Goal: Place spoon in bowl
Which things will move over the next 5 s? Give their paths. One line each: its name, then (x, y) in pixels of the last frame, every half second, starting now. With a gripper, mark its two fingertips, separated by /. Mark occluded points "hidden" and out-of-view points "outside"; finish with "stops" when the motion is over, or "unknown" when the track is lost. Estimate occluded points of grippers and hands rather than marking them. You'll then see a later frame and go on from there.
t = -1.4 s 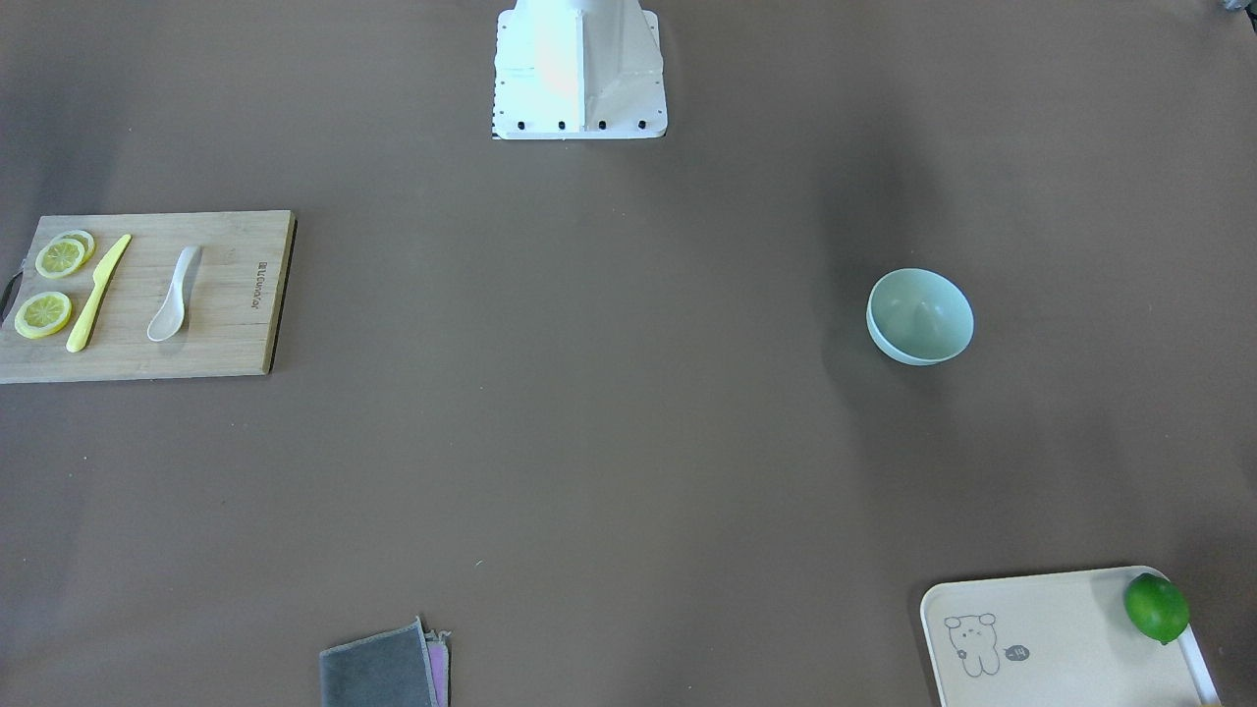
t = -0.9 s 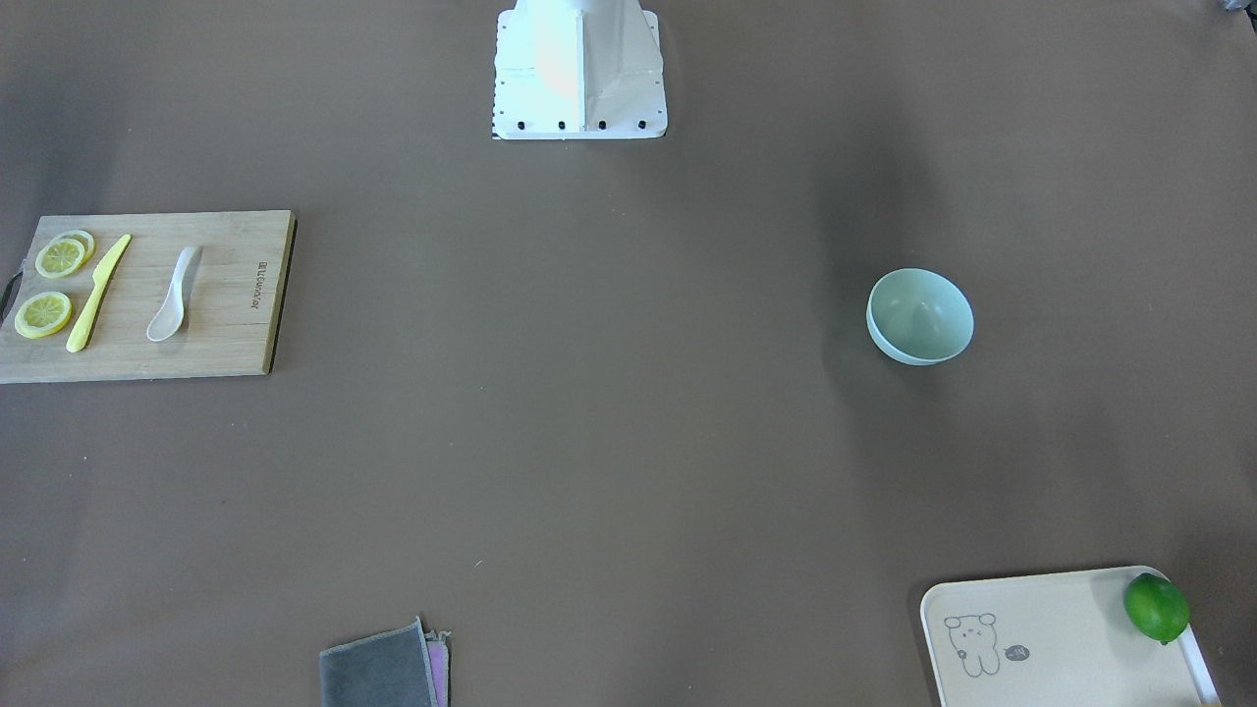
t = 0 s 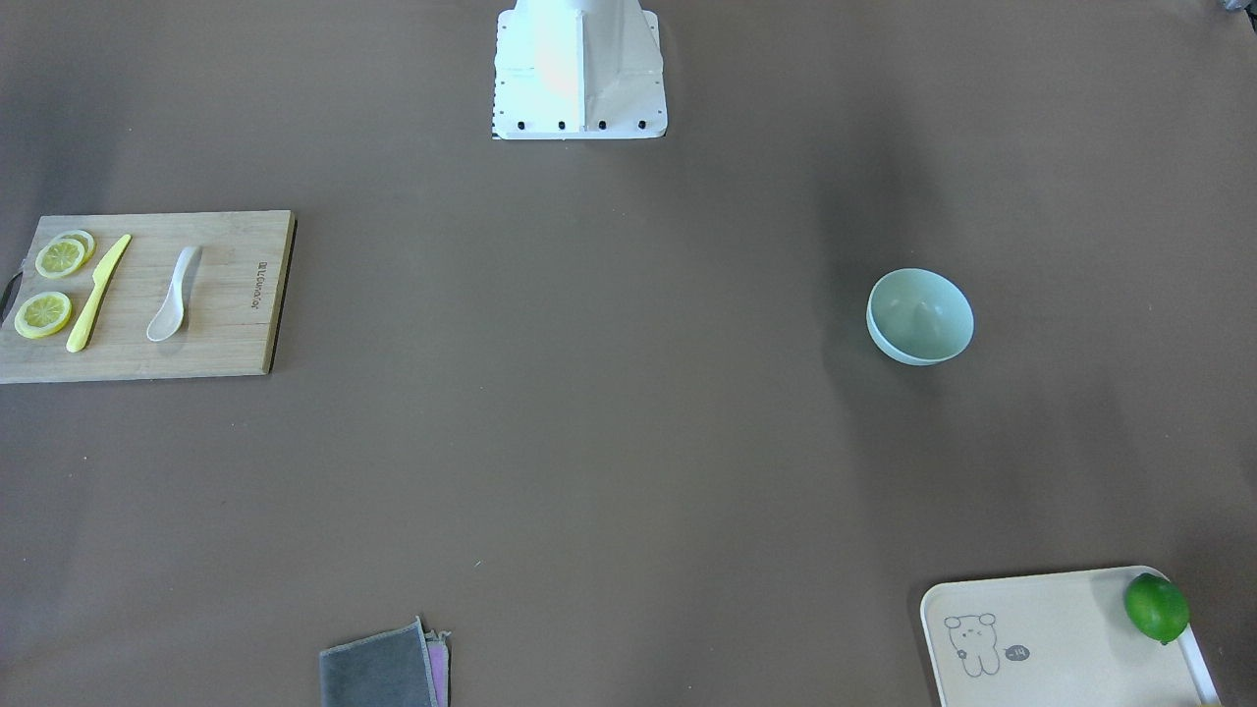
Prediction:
pale green bowl: (919, 316) (919, 316) (919, 316) (919, 316) (919, 316) (919, 316) (919, 316) (916, 315) (895, 310) (873, 305) (776, 295)
robot's left gripper: outside outside outside outside outside/(1247, 193) (1135, 252)/(1071, 244) (1023, 304)/(961, 295) (998, 330)/(941, 321) (982, 332)/(937, 325) (940, 324)/(938, 323) (810, 297)/(807, 297)
robot's right gripper: outside outside outside outside outside outside (23, 230)/outside (72, 229)/outside (93, 229)/(20, 247) (104, 228)/(32, 244) (142, 225)/(77, 240)

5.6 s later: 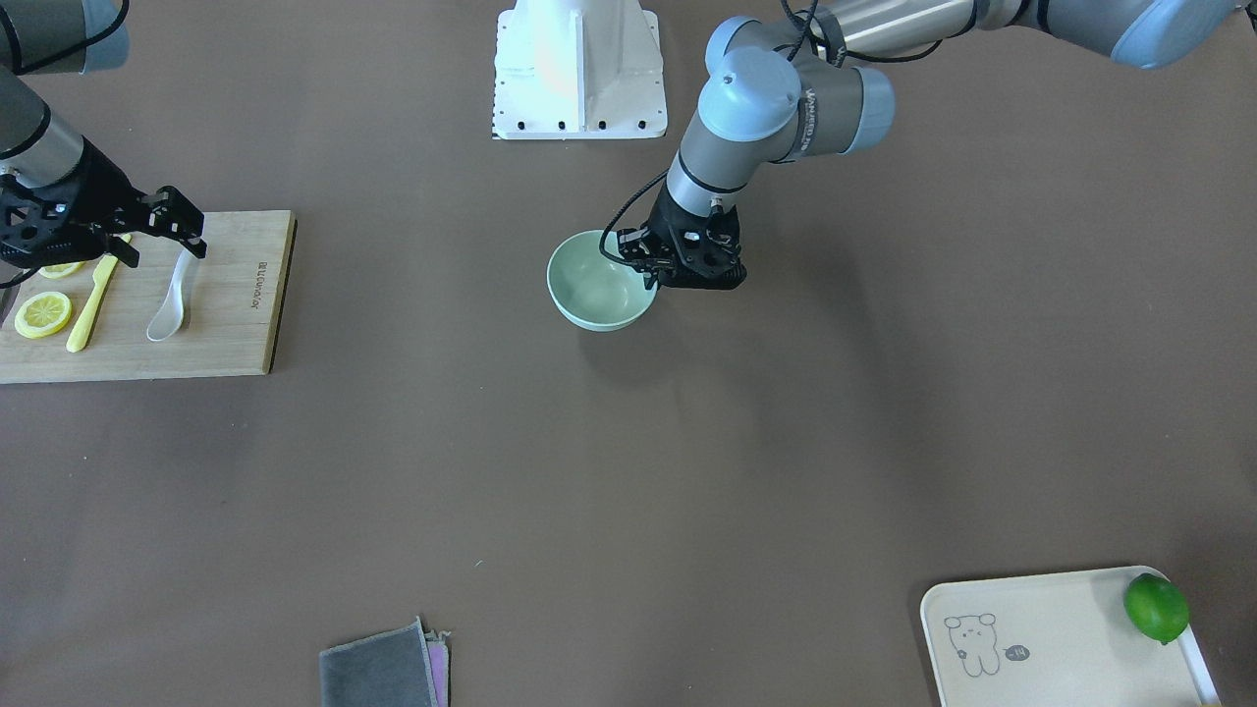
pale green bowl: (601, 281) (576, 293) (565, 299) stops
white ceramic spoon: (173, 298) (173, 298) (173, 298) (176, 298) (183, 298) (190, 297) (272, 298) (385, 298) (463, 292) (541, 286) (555, 286)
robot's left gripper: (655, 286)/(652, 286) (625, 299)/(622, 299) (618, 302)/(615, 302) (623, 301)/(608, 300) (641, 303)/(592, 302) (644, 296)/(581, 292) (705, 285)/(639, 279) (813, 295)/(744, 283) (869, 303)/(799, 291) (872, 303)/(802, 290) (885, 305)/(814, 293)
robot's right gripper: (202, 253)/(140, 261) (226, 276)/(166, 279) (217, 282)/(162, 282) (210, 283)/(162, 282) (200, 285)/(175, 285) (198, 283)/(186, 283) (267, 285)/(254, 286) (436, 277)/(424, 280) (546, 263)/(535, 267) (558, 264)/(547, 268) (562, 273)/(513, 287)

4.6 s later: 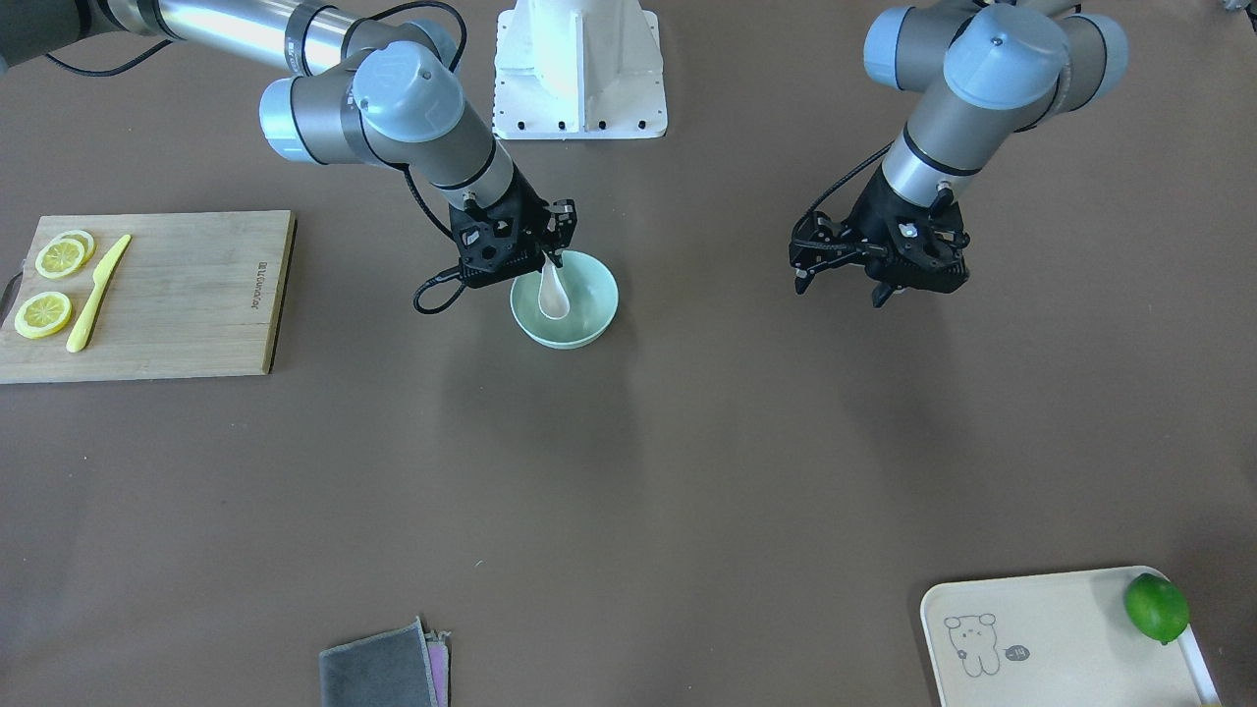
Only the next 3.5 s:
robot's left gripper: (873, 303)/(803, 290) (890, 305)/(819, 293) (1019, 303)/(946, 287) (1217, 281)/(1140, 262) outside/(1215, 227) outside/(1240, 220) outside/(1251, 216) outside/(1254, 211)
robot's right gripper: (558, 266)/(546, 269) (559, 276)/(502, 291) (382, 334)/(311, 351) (25, 341)/outside outside outside stops

